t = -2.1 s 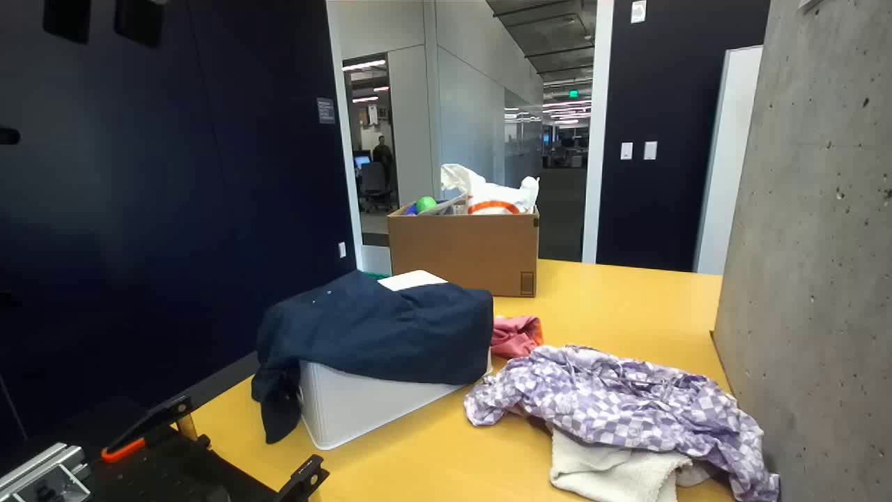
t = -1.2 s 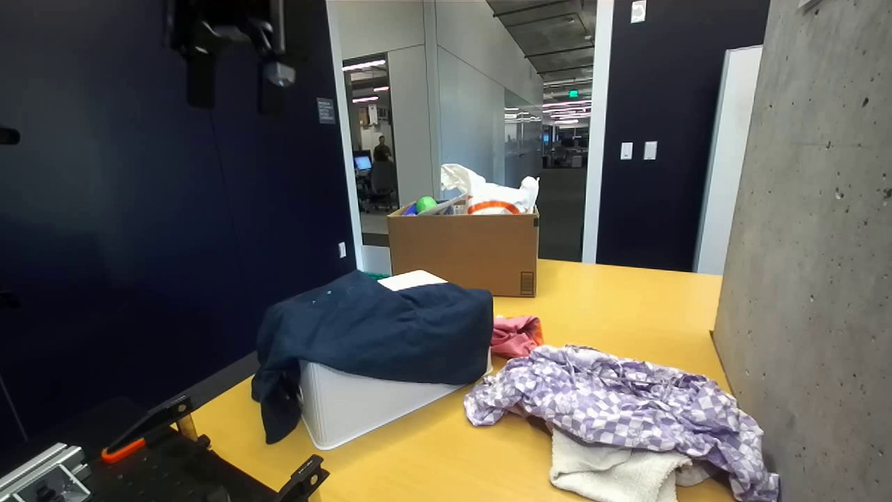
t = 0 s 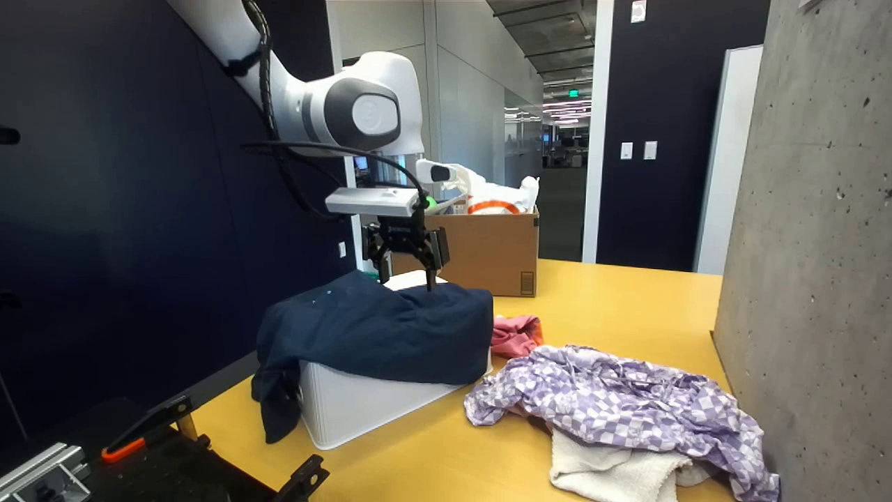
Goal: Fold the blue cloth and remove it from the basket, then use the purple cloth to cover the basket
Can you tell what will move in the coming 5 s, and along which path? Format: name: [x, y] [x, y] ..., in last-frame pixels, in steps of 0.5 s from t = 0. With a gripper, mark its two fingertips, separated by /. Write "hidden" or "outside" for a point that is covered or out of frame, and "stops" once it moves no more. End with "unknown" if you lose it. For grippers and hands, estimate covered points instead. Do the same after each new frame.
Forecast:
dark blue cloth: [368, 337] [368, 337] [368, 337] [368, 336] [363, 327] [359, 313] [408, 276] [457, 239] [500, 205] [526, 211] [464, 274]
gripper: [430, 288]/[387, 282] [445, 296]/[402, 289] [419, 292]/[379, 285] [409, 312]/[375, 305] [397, 303]/[385, 301] [385, 251]/[380, 251] [428, 166]/[423, 167] [489, 126]/[483, 127] [490, 102]/[485, 105] [544, 81]/[539, 86] [431, 183]/[427, 186]

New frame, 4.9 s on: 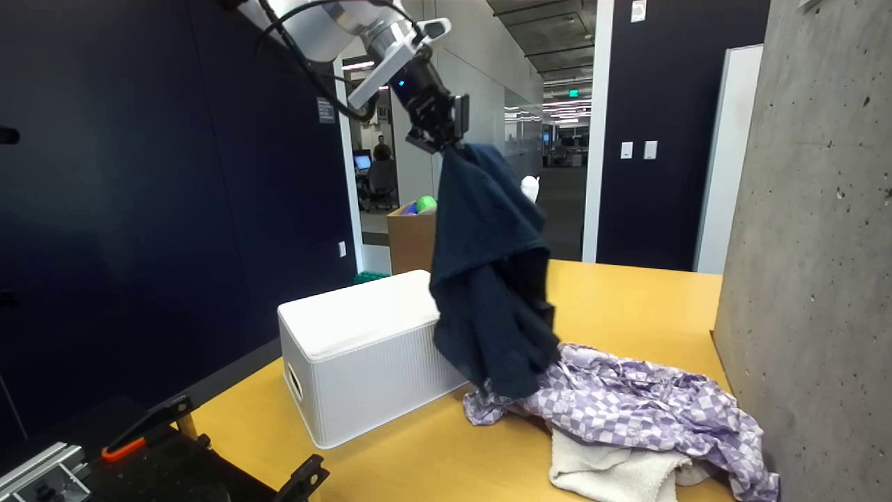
dark blue cloth: [492, 273] [385, 278] [337, 283] [349, 298] [344, 301] [344, 299] [344, 301] [347, 301] [351, 300] [365, 271] [379, 242]
gripper: [467, 163]/[462, 166] [350, 200]/[346, 201] [333, 212]/[328, 212] [374, 289]/[369, 288] [364, 296]/[352, 296] [352, 258]/[319, 262] [373, 298]/[334, 300] [375, 310]/[343, 312] [371, 309]/[360, 309] [410, 289]/[410, 289] [405, 249]/[405, 249]

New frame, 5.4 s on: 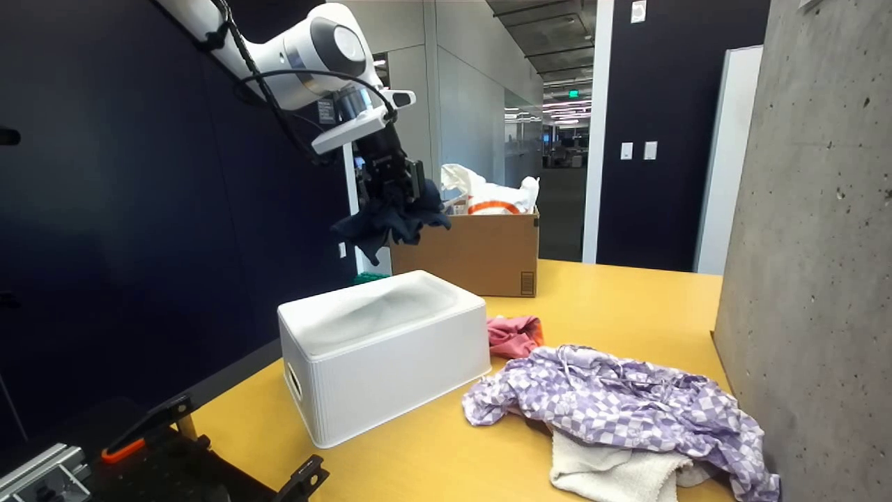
dark blue cloth: [390, 219] [423, 277] [455, 336] [460, 393] [465, 409] [468, 417] stops
purple checkered cloth: [630, 409] [630, 409] [630, 409] [630, 409] [630, 409] [630, 409] [630, 409] [630, 409] [630, 408] [632, 406] [630, 376]
gripper: [410, 216]/[409, 216] [464, 220]/[464, 220] [489, 319]/[488, 319] [470, 395]/[470, 395] [478, 412]/[472, 410] [499, 380]/[469, 372] [560, 361]/[513, 347] [587, 403]/[538, 386] [596, 414]/[557, 401] [585, 413]/[574, 409] [596, 329]/[592, 328]

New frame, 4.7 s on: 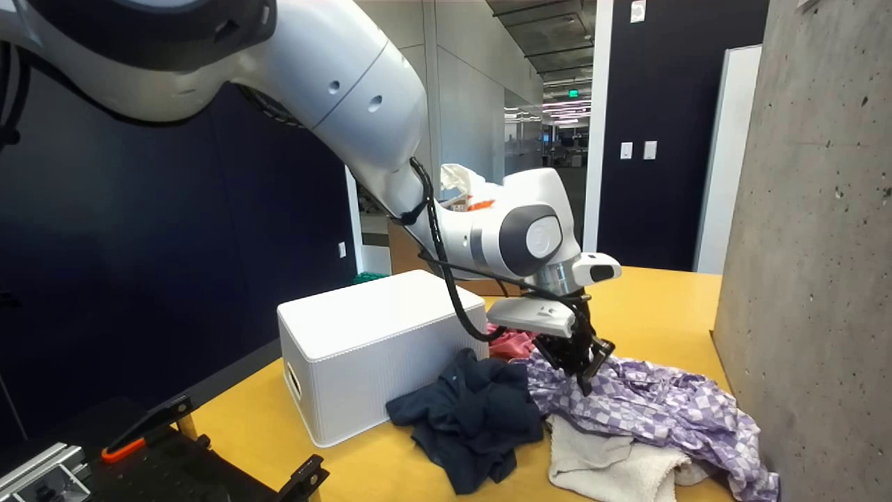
purple checkered cloth: [633, 404] [622, 352] [544, 291] [409, 258] [315, 264] [231, 280] [247, 280] [312, 271] [354, 278] [368, 313] [371, 314]
gripper: [586, 396]/[581, 395] [595, 265]/[591, 265] [491, 190]/[487, 191] [354, 184]/[351, 184] [206, 180]/[203, 180] [214, 149]/[210, 149] [337, 166]/[334, 165] [390, 170]/[387, 170] [429, 186]/[426, 186] [448, 217]/[428, 216] [431, 196]/[398, 197]

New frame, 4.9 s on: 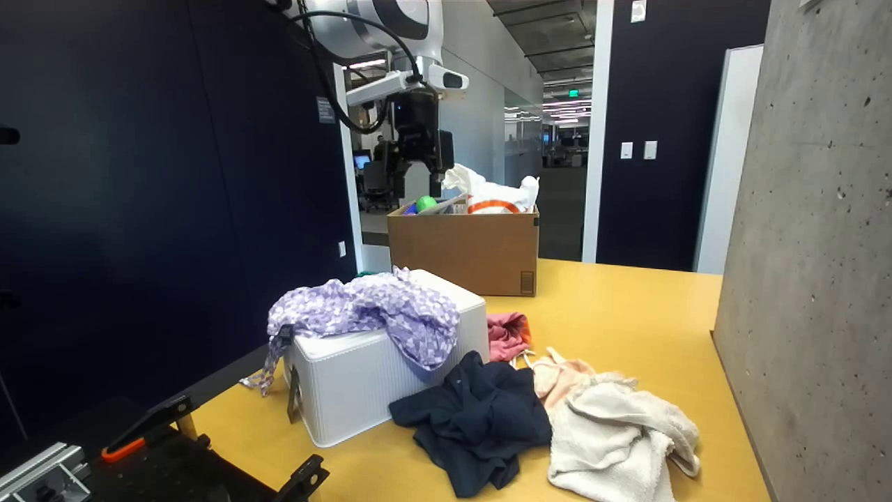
purple checkered cloth: [371, 314] [371, 314] [371, 314] [371, 314] [371, 314] [371, 313] [375, 312] [383, 310] [388, 311] stops
gripper: [436, 197]/[403, 199] [395, 225]/[364, 223] [377, 267]/[348, 260] [386, 309]/[358, 298] [378, 320]/[361, 312] [370, 315]/[370, 315] [392, 294]/[391, 294] [446, 275]/[445, 275] [500, 277]/[499, 277] [494, 258]/[474, 256] [430, 232]/[398, 225]

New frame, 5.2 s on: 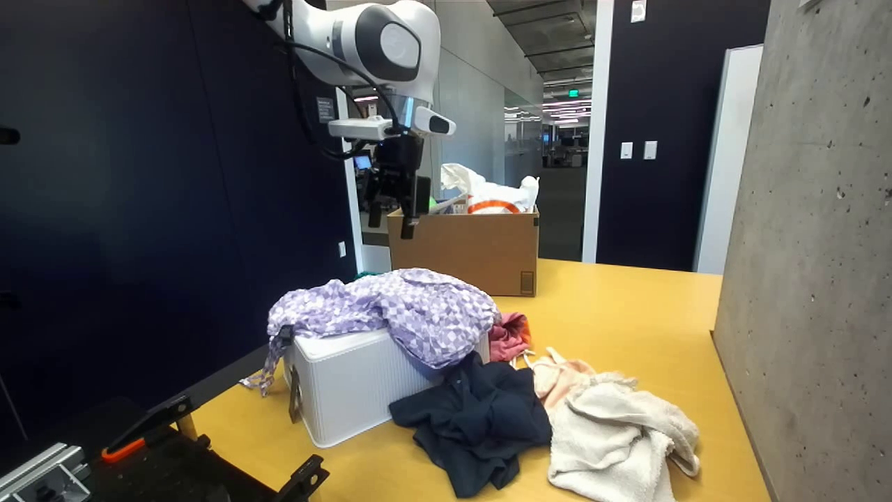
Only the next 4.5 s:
purple checkered cloth: [392, 314] [392, 314] [392, 314] [392, 314] [392, 314] [392, 315] [377, 320] [368, 327] [367, 335] [367, 339]
gripper: [408, 238]/[378, 228] [350, 313]/[326, 292] [348, 336]/[325, 315] [350, 341]/[331, 323] [339, 331]/[333, 326] [328, 314]/[327, 313] [284, 305]/[283, 305] [252, 322]/[250, 320] [289, 308]/[276, 294] [355, 269]/[331, 253]

